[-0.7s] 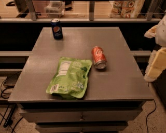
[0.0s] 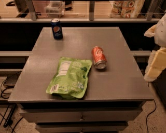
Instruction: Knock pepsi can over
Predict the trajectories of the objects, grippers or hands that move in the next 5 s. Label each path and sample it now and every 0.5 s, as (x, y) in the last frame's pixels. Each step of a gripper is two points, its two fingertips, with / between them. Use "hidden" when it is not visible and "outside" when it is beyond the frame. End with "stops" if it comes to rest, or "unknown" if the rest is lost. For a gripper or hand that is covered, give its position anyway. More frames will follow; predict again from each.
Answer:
white gripper with yellow fingers: (148, 79)/(145, 34) (139, 72)/(140, 31) (128, 66)/(132, 28) (115, 59)/(122, 25) (100, 51)/(110, 21) (85, 44)/(96, 19) (70, 38)/(81, 16) (66, 39)/(79, 19) (62, 39)/(77, 21) (57, 39)/(71, 21) (53, 38)/(67, 21)

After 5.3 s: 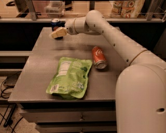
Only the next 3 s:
blue Pepsi can: (57, 29) (56, 30) (58, 30) (63, 29) (71, 31) (77, 34) (78, 37)
white gripper with yellow fingers: (51, 36)/(65, 21) (49, 32)/(58, 22) (52, 30)/(58, 23) (56, 30)/(61, 23) (65, 33)/(68, 26) (71, 37)/(74, 30) (72, 41)/(75, 32)

